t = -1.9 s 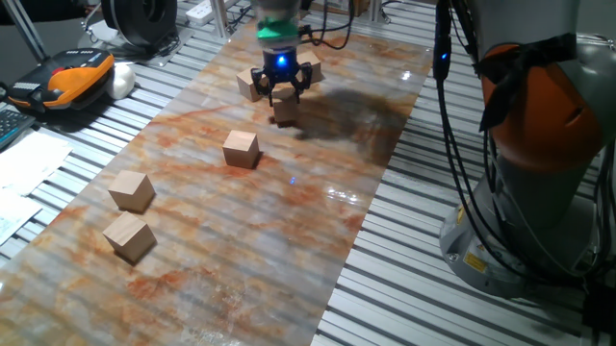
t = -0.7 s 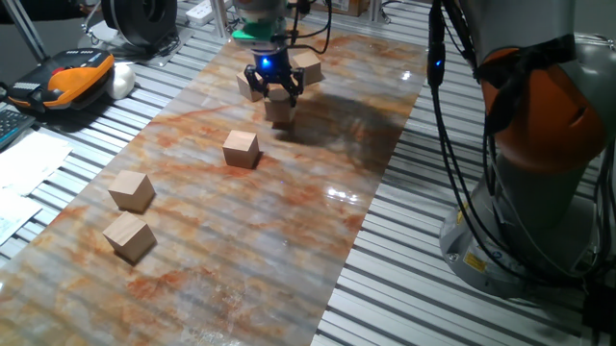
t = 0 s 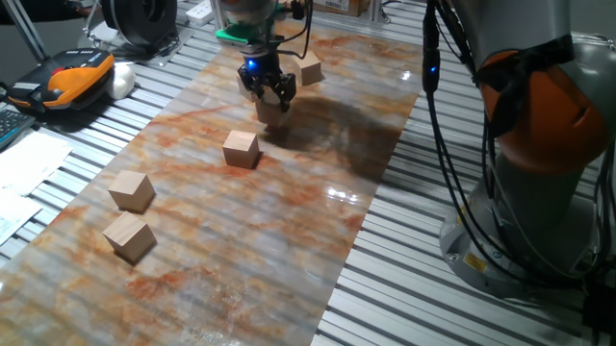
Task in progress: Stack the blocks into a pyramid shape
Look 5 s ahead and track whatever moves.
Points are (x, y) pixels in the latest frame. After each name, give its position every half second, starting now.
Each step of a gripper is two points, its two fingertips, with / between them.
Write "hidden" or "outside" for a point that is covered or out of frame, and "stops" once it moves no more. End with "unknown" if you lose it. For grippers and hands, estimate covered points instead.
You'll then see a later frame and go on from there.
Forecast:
wooden cube: (271, 110) (266, 113) (264, 115) (261, 117) (259, 117) (255, 118) (252, 122) (250, 123) stops
gripper: (265, 103)/(283, 109) (261, 108)/(279, 113) (258, 110)/(277, 115) (256, 112)/(275, 117) (253, 112)/(273, 117) (250, 112)/(269, 117) (246, 116)/(265, 121) (246, 117)/(265, 122) (246, 117)/(265, 122) stops

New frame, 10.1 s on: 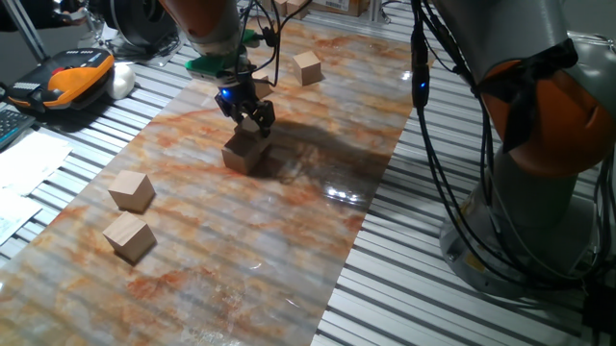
gripper: (245, 128)/(264, 134) (246, 129)/(265, 134) (246, 129)/(265, 134) (246, 129)/(265, 135) (244, 127)/(266, 135) (244, 127)/(267, 135) (245, 127)/(267, 134) (242, 122)/(270, 132) (243, 116)/(273, 126) (246, 120)/(270, 126) (254, 117)/(266, 119)

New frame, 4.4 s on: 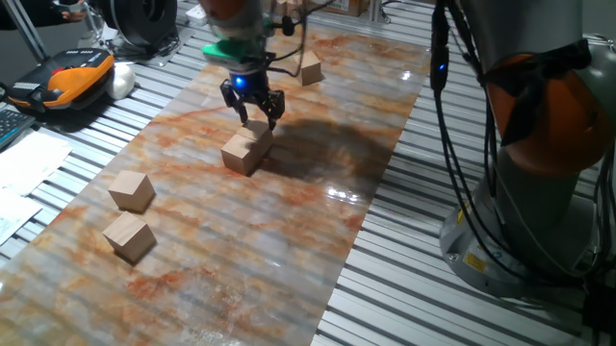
gripper: (245, 119)/(271, 126) (252, 119)/(266, 122) (266, 104)/(266, 104) (268, 102)/(268, 102) (269, 101)/(269, 101) (267, 94)/(267, 94) (265, 88)/(265, 88) (261, 85)/(261, 85) stops

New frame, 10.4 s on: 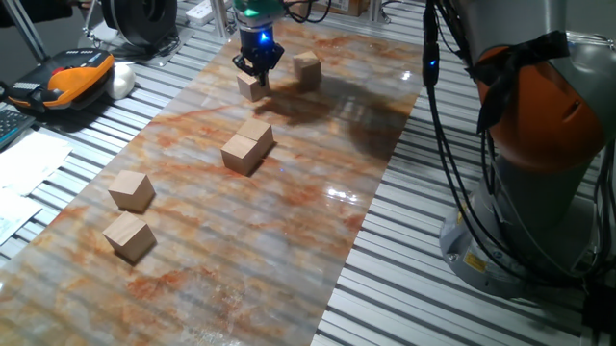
gripper: (261, 83)/(261, 83) (258, 77)/(258, 77) (252, 69)/(252, 69) (248, 67)/(248, 67) (247, 64)/(247, 64) (243, 65)/(247, 64) (239, 66)/(251, 62) (236, 68)/(255, 60) stops

